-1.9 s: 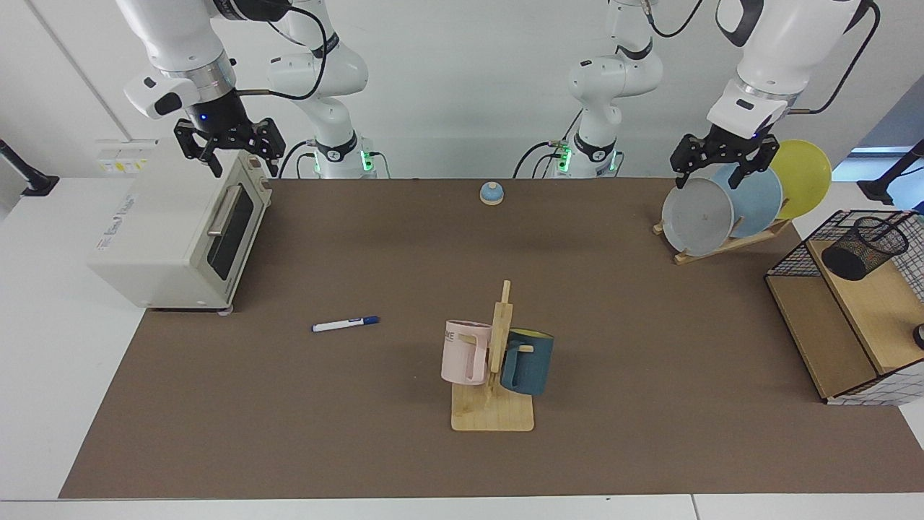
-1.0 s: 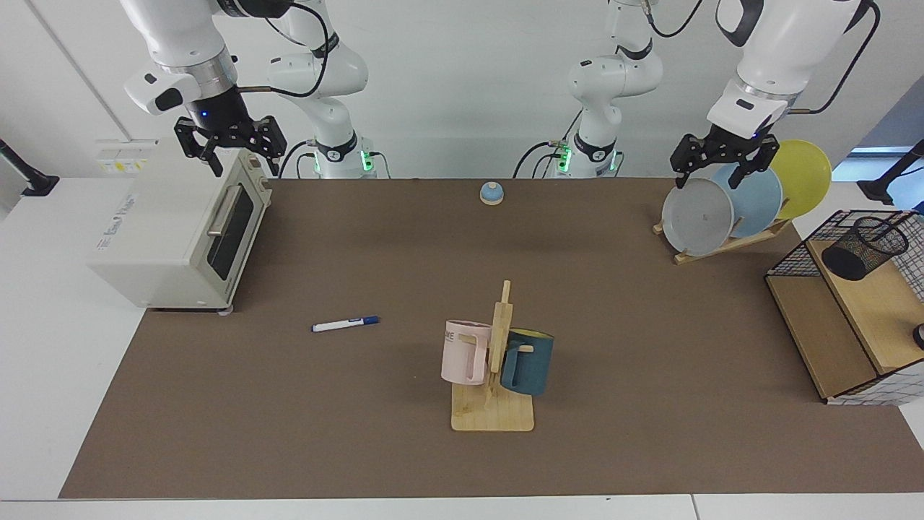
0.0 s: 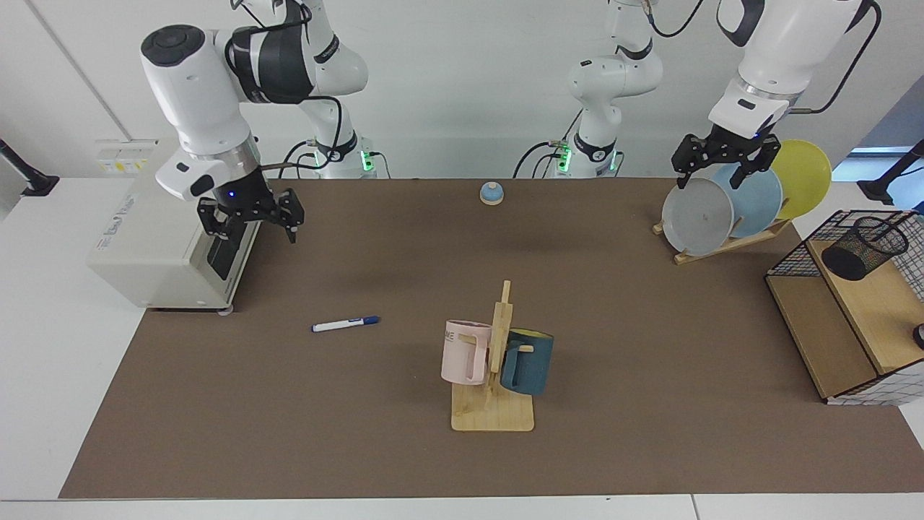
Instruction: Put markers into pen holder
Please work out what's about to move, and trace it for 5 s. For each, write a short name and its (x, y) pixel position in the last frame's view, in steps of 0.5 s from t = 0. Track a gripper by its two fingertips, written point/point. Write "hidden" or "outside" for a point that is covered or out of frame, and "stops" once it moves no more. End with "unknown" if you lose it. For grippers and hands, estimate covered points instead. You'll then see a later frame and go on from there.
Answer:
white marker with blue cap: (345, 324) (345, 324) (345, 324) (345, 324) (345, 325) (349, 332) (385, 325) (422, 267) (459, 232) (504, 202) (531, 188)
robot's left gripper: (682, 185)/(731, 185) (678, 185)/(727, 186) (664, 201)/(713, 205) (648, 201)/(695, 217) (590, 186)/(629, 211) (564, 162)/(603, 185) (559, 155)/(594, 182) (578, 170)/(603, 203) (579, 174)/(599, 208) (580, 175)/(595, 210) (567, 173)/(579, 207)
robot's right gripper: (240, 246)/(292, 241) (278, 310)/(318, 285) (312, 336)/(330, 302) (316, 345)/(330, 310) (320, 346)/(331, 316) (329, 336)/(331, 329) (366, 330)/(369, 323) (399, 287)/(400, 280) (450, 231)/(450, 225) (492, 212)/(492, 206) (507, 201)/(508, 196)

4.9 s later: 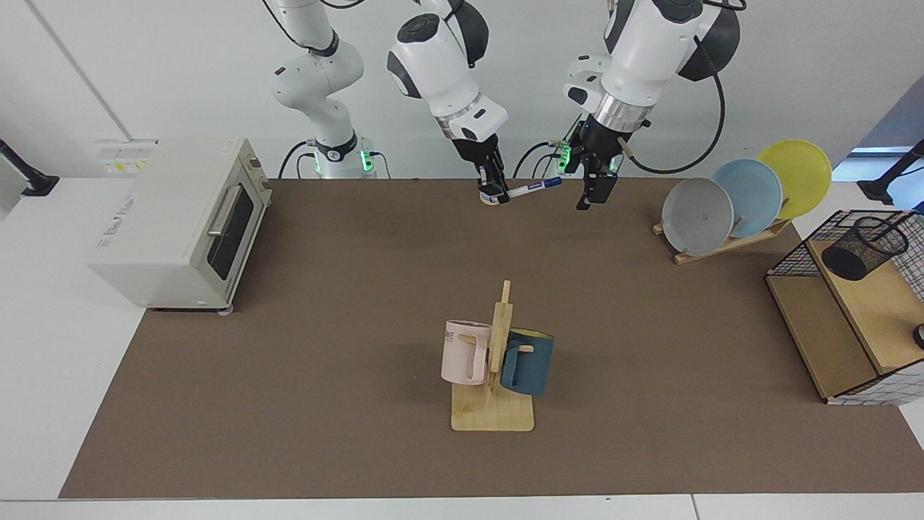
white marker with blue cap: (530, 189) (535, 185) (536, 185) (536, 185) (536, 185) (534, 186) (533, 187) (533, 189) (566, 194) (649, 195) (759, 187)
robot's left gripper: (569, 174)/(581, 207) (565, 176)/(574, 208) (563, 182)/(569, 204) (567, 182)/(572, 198) (567, 183)/(569, 196) (564, 181)/(563, 193) (563, 184)/(563, 190) (564, 184)/(564, 190) (604, 187)/(604, 193) (728, 182)/(729, 189) (857, 165)/(858, 173)
robot's right gripper: (505, 203)/(506, 198) (512, 197)/(513, 192) (512, 197)/(513, 192) (512, 198)/(513, 193) (512, 198)/(512, 193) (511, 199)/(512, 194) (510, 200)/(511, 195) (510, 204)/(514, 182) (500, 208)/(505, 179) (462, 199)/(476, 168) (364, 190)/(396, 161)

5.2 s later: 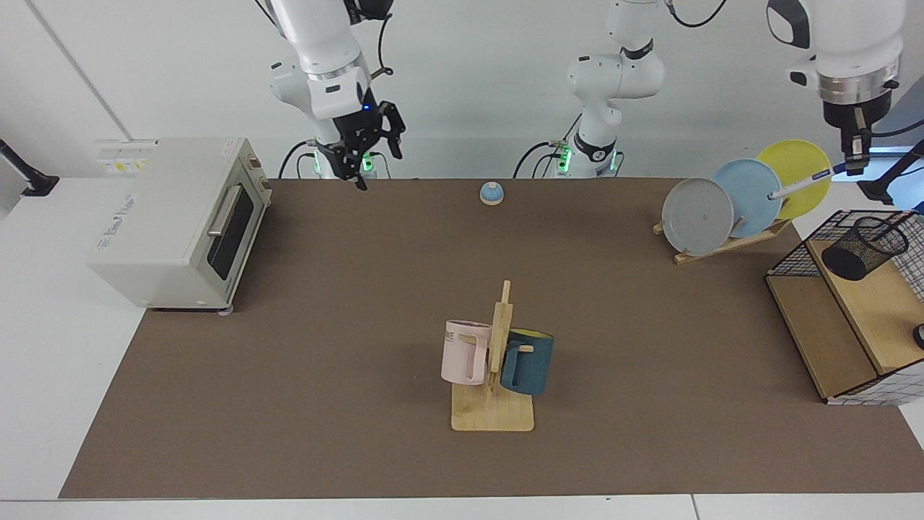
white marker with blue cap: (807, 182) (878, 185) (911, 191) (917, 218) (902, 242) (881, 249) stops
robot's left gripper: (890, 164)/(890, 172) outside outside outside outside outside (840, 221)/(837, 260) (740, 215)/(756, 253) (673, 209)/(710, 240) (658, 210)/(703, 231) (664, 218)/(713, 225)
robot's right gripper: (315, 198)/(356, 172) (248, 173)/(298, 164) (227, 173)/(278, 168) stops

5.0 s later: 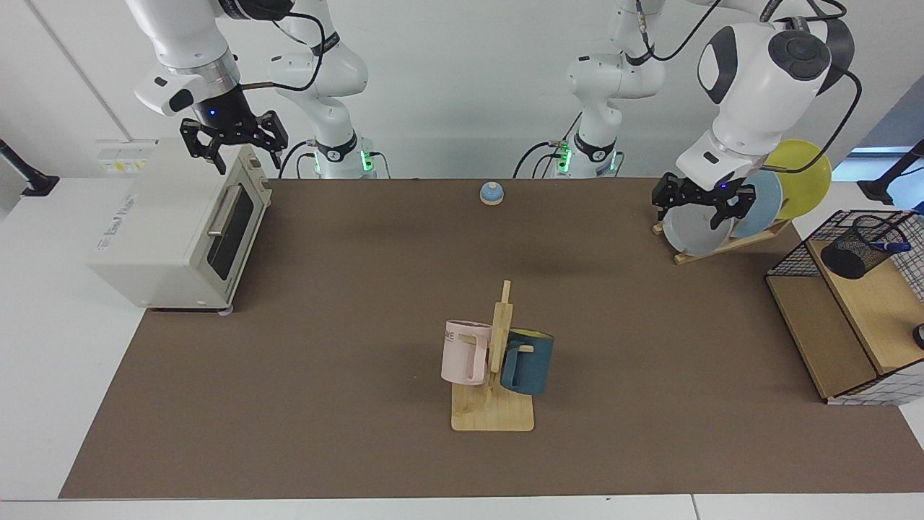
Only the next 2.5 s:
robot's left gripper: (663, 218)/(713, 225) (672, 208)/(723, 213) (677, 209)/(729, 213) (693, 210)/(747, 213) (697, 200)/(751, 201) (683, 183)/(735, 180)

